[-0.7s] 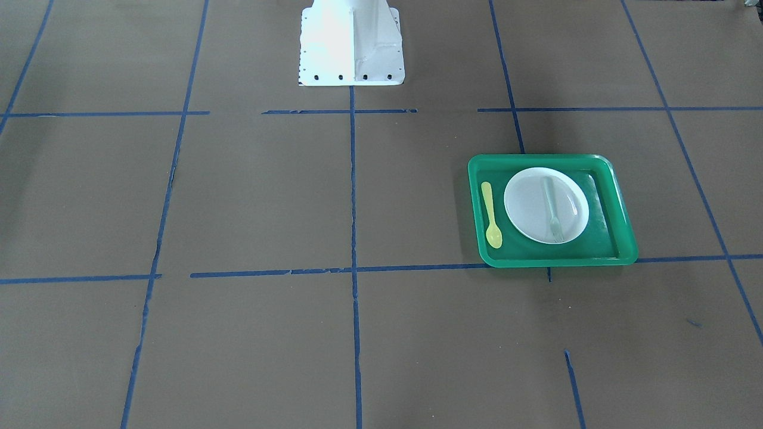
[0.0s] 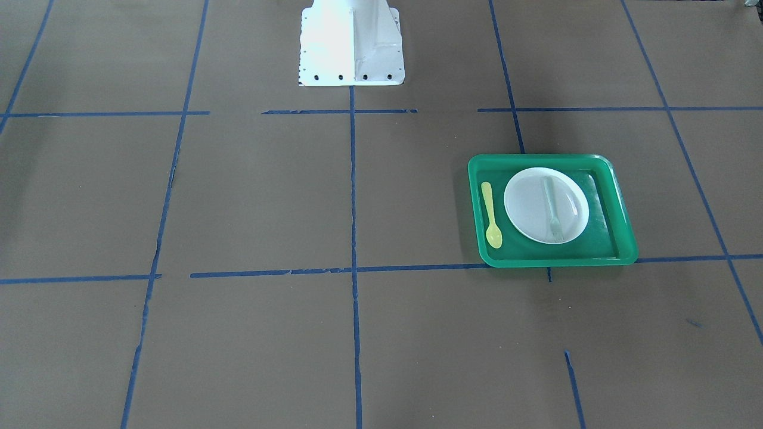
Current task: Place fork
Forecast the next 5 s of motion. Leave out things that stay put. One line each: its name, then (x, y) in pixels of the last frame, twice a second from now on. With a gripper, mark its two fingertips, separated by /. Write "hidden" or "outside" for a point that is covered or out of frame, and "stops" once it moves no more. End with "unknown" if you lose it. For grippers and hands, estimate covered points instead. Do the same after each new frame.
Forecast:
pale green plastic fork: (552, 207) (552, 207) (552, 207) (552, 207) (552, 207) (552, 207) (552, 207) (552, 207) (554, 203) (575, 205) (602, 210)
robot's left gripper: outside outside/(726, 165) (662, 196)/(621, 188) (589, 209)/(551, 204) (565, 207)/(533, 203) (559, 205)/(537, 203) (559, 205)/(539, 203) (553, 205)/(543, 204) (550, 194)/(542, 193) (587, 196)/(579, 196) (603, 203)/(596, 203)

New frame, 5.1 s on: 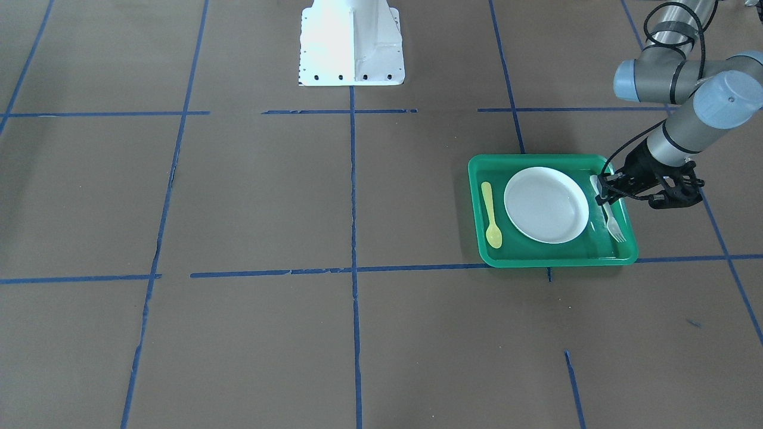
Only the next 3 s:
robot's left gripper: (603, 204)/(596, 204) (607, 208)/(600, 208) (620, 204)/(591, 204) (660, 180)/(623, 176) outside/(736, 154) outside outside

